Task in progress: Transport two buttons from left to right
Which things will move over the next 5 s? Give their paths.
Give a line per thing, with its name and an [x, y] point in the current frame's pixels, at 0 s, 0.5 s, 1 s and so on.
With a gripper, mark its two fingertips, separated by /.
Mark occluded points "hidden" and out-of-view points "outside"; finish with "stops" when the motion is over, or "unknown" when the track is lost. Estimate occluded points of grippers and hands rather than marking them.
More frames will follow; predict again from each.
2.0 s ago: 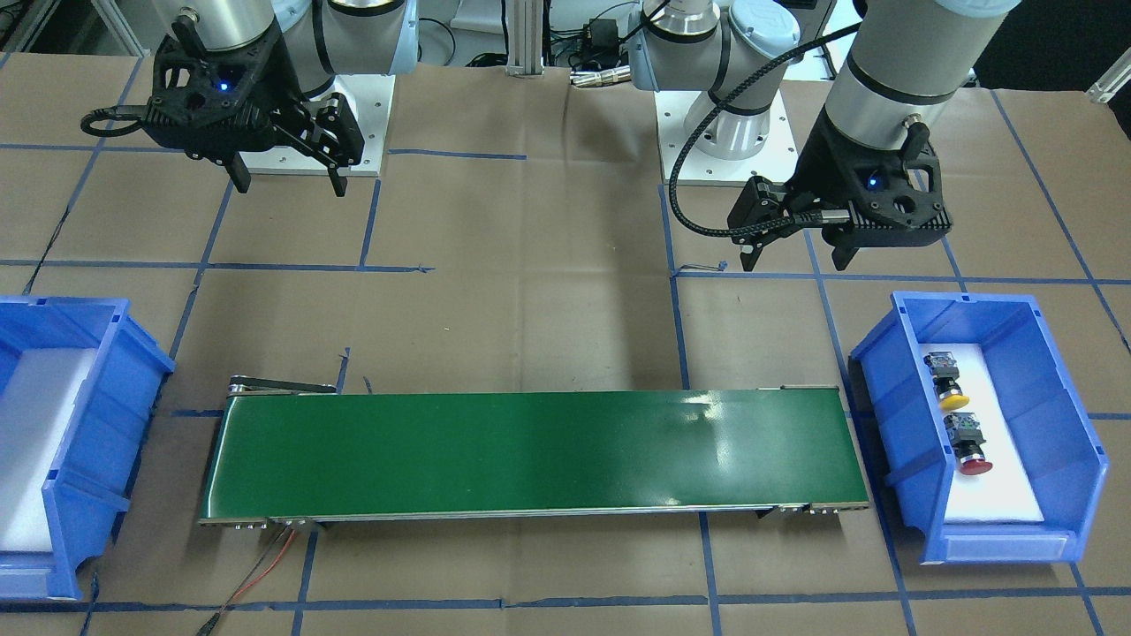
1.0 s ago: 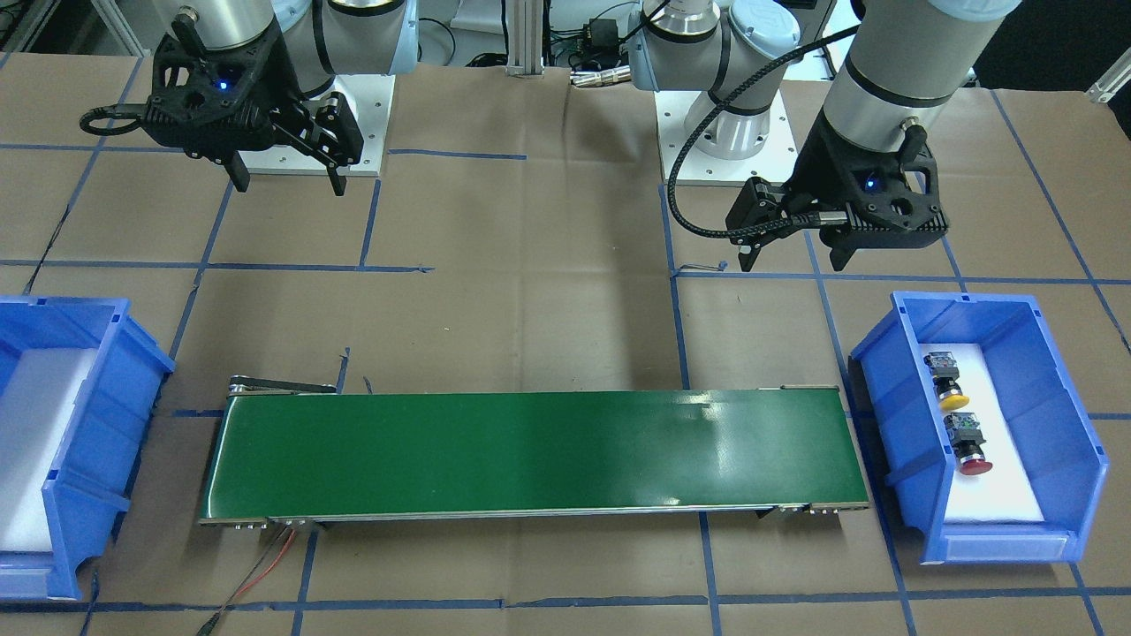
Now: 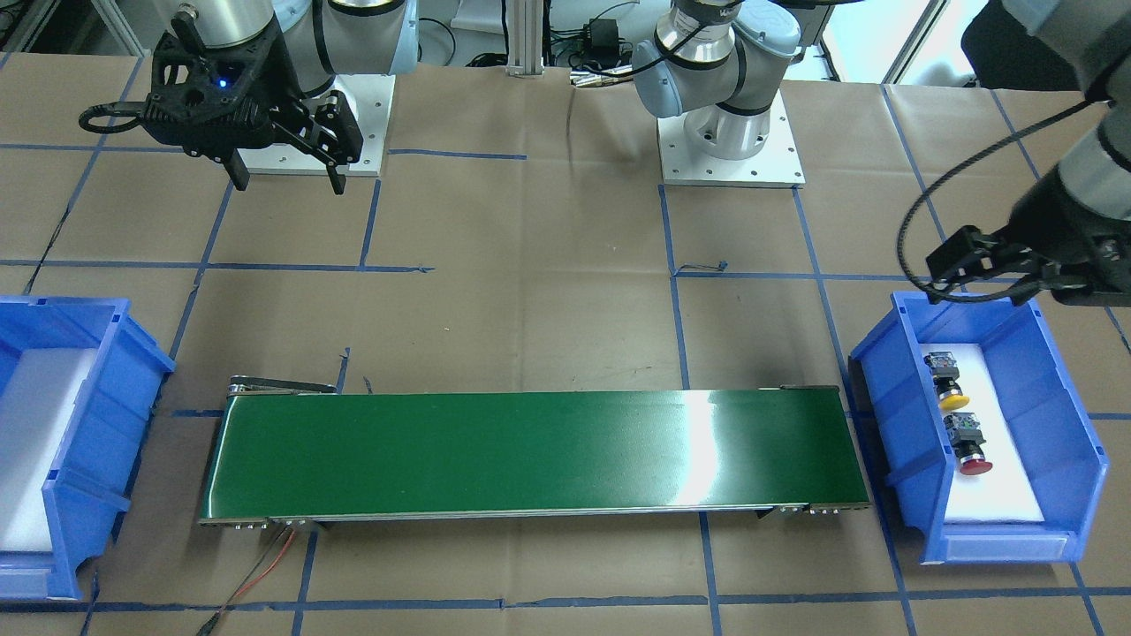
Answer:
yellow push button: [947, 380] [947, 380] [947, 380] [947, 380] [947, 380] [948, 380] [982, 371] [1015, 362] [1040, 373] [956, 409] [883, 431]
robot's left gripper: [1001, 300]/[925, 298] [1092, 300]/[1023, 298] [1063, 322]/[997, 321] [1000, 354]/[939, 354] [973, 382]/[915, 381] [962, 387]/[911, 386] [953, 387]/[927, 387] [1010, 373]/[982, 373] [1046, 377]/[1013, 374] [960, 422]/[926, 420] [850, 443]/[819, 441]

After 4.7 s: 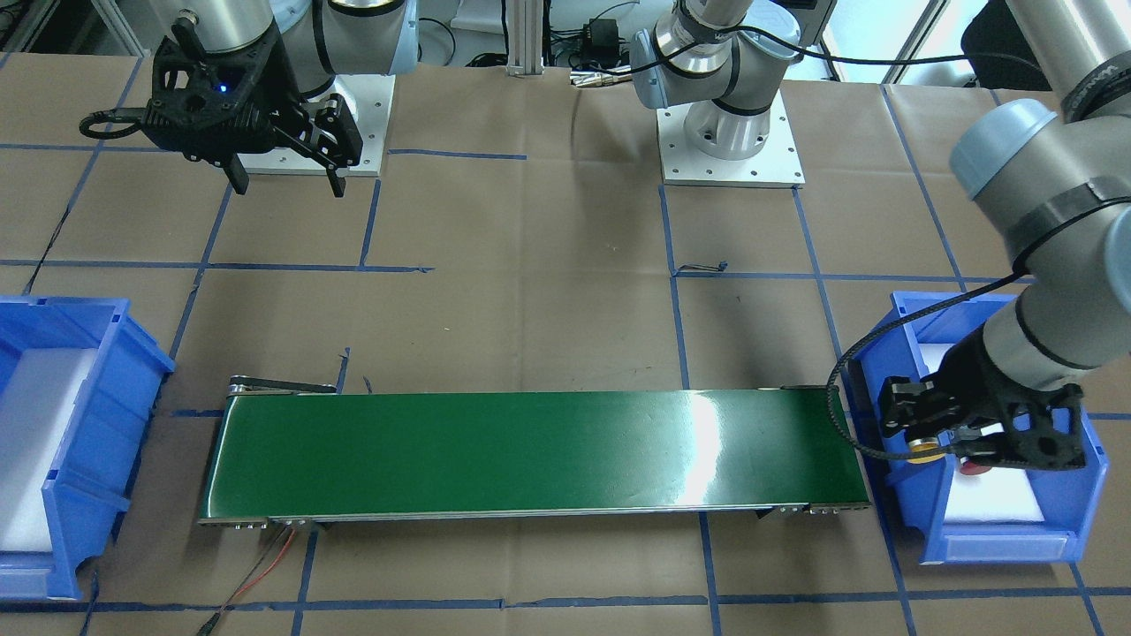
yellow push button: [917, 424] [864, 435] [811, 445] [782, 449] [765, 449] [747, 449] [729, 449] [712, 450] [694, 450] [676, 450] [657, 450]
robot's left gripper: [915, 431]/[882, 428] [826, 450]/[796, 448] [802, 451]/[773, 449] [823, 453]/[770, 450] [882, 437]/[806, 433] [967, 431]/[886, 427] [1073, 412]/[997, 408] [1075, 403]/[1005, 397] [1023, 415]/[957, 410] [997, 432]/[935, 428] [986, 435]/[936, 432]

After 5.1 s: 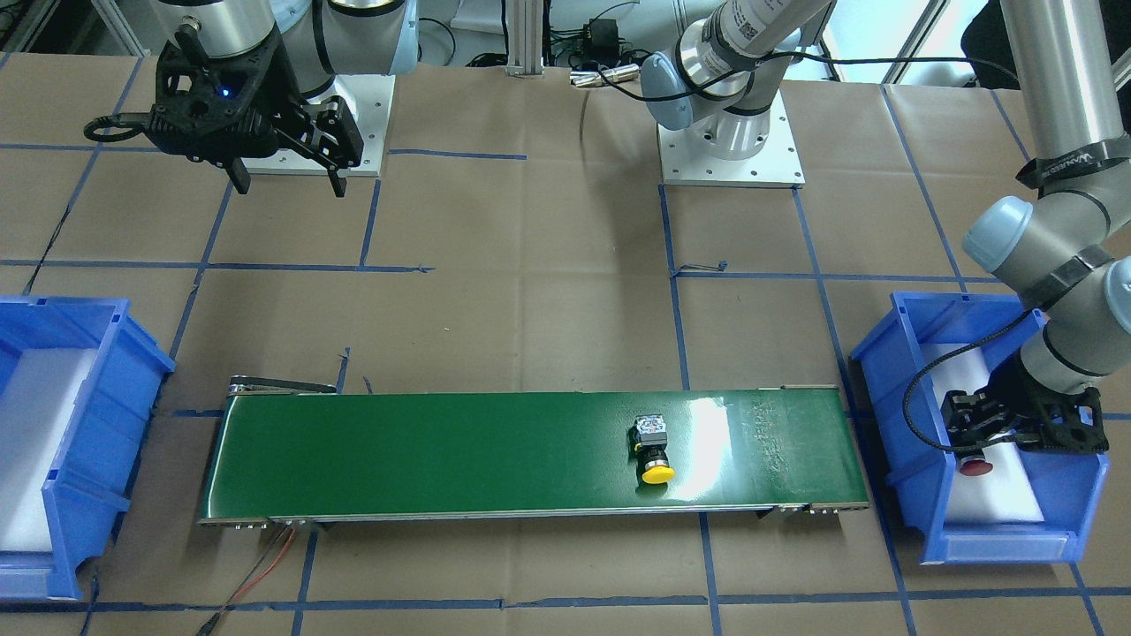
yellow push button: [652, 450] [633, 450] [614, 450] [595, 450] [577, 450] [557, 451] [538, 451] [518, 452] [501, 452] [484, 453] [466, 454]
red push button: [967, 443] [998, 412] [1030, 382] [1008, 376] [958, 385] [909, 399] [862, 425] [816, 452] [803, 453] [790, 454] [773, 454]
robot's left gripper: [981, 437]/[942, 435] [997, 436]/[969, 435] [1036, 378]/[1005, 377] [1040, 350]/[1010, 349] [987, 363]/[956, 363] [903, 386]/[873, 388] [849, 419]/[819, 420] [821, 440]/[793, 441] [829, 440]/[790, 441] [864, 430]/[795, 433] [878, 376]/[804, 378]

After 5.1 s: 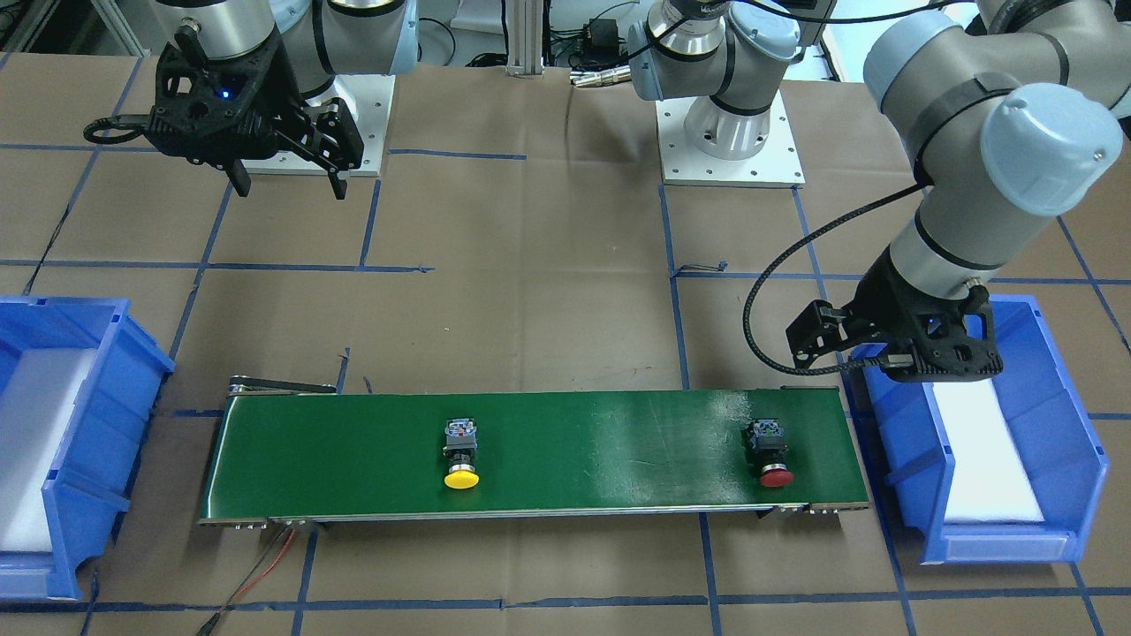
yellow push button: [461, 454] [443, 454] [426, 454] [409, 454] [391, 455] [374, 456] [361, 456] [347, 456] [262, 435] [145, 404] [28, 373]
red push button: [769, 454] [752, 454] [736, 454] [720, 454] [704, 455] [689, 456] [671, 456] [654, 456] [637, 456] [621, 456] [605, 456]
robot's left gripper: [875, 366]/[799, 366] [845, 320]/[764, 316] [834, 300]/[752, 295] [836, 290]/[753, 286] stops
robot's right gripper: [339, 196]/[251, 192] [346, 291]/[260, 289] [350, 382]/[265, 379] [357, 412]/[277, 408] [361, 417]/[282, 412] [384, 426]/[309, 424] [389, 438]/[318, 436] [366, 449]/[318, 448] [311, 443]/[278, 442] [150, 424]/[112, 420] [7, 387]/outside

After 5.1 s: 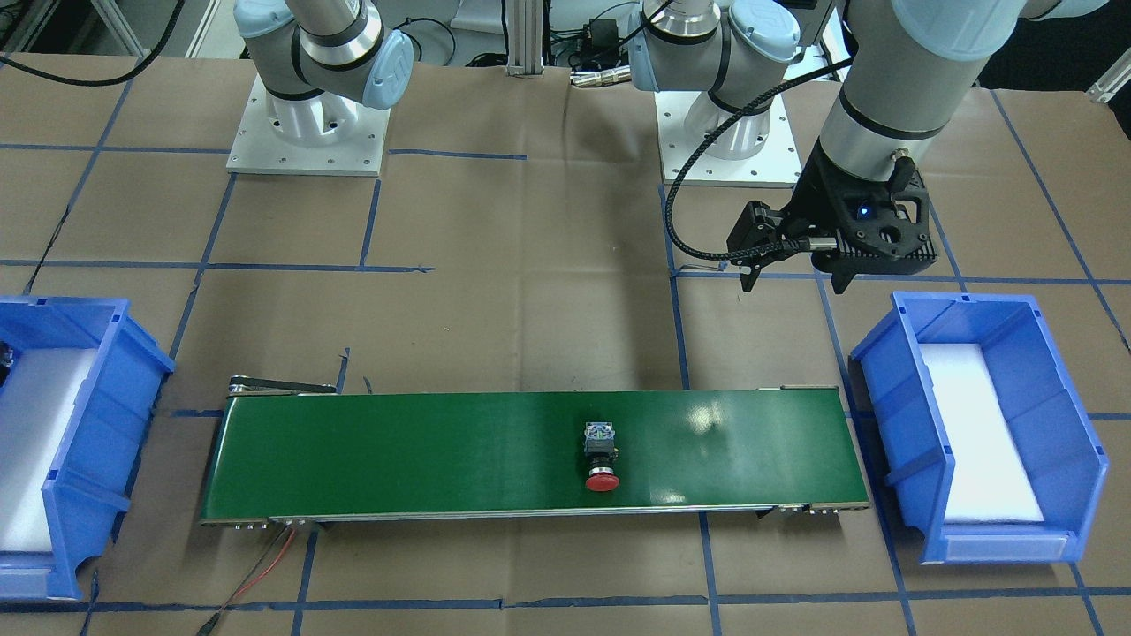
yellow push button: [0, 366] [14, 373] [37, 380] [64, 385] stops
red push button: [601, 456] [583, 457] [565, 458] [546, 458] [528, 458] [510, 459] [492, 459] [474, 459] [454, 459] [435, 460] [416, 461]
robot's right gripper: outside [19, 370]/outside [55, 381]/[24, 378] [76, 381]/[47, 378] [83, 379]/[36, 375] [36, 371]/outside outside [134, 382]/[27, 383] [291, 379]/[194, 375] [320, 410]/[230, 406] [334, 433]/[247, 430]

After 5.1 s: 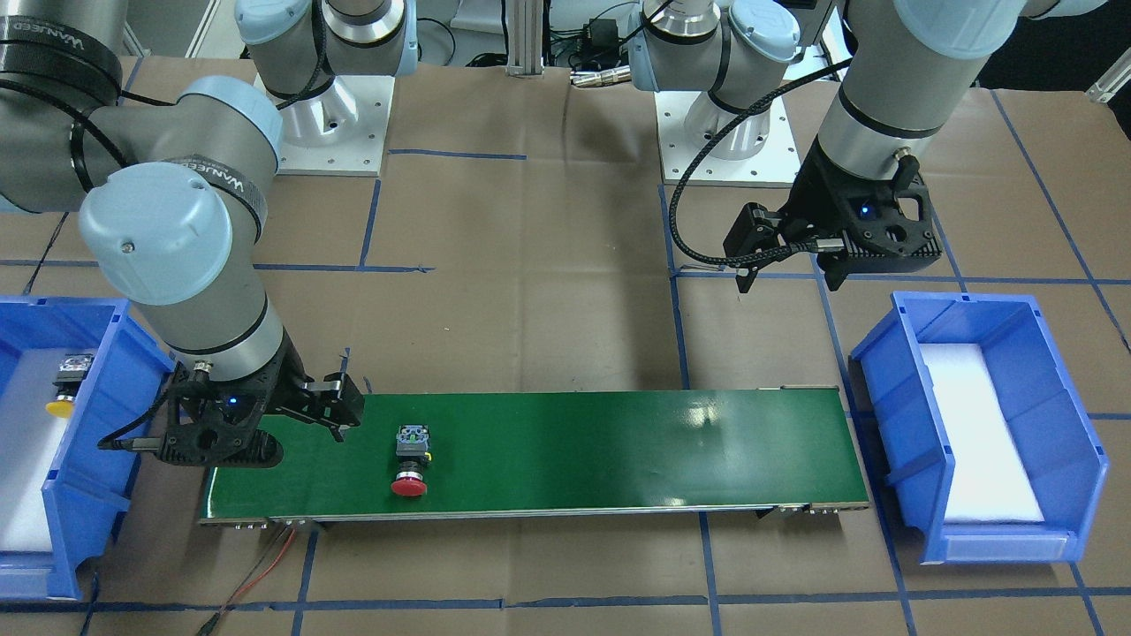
red push button: [412, 461] [392, 461] [372, 462] [352, 463] [324, 457] [295, 449] hidden hidden hidden hidden hidden
robot's right gripper: [336, 431]/[251, 428] [353, 424]/[272, 422] [369, 429]/[292, 428] [380, 447]/[307, 446] [373, 452]/[309, 450] [317, 432]/[284, 431] [149, 417]/[109, 415] outside outside [28, 460]/outside [42, 458]/[5, 460]

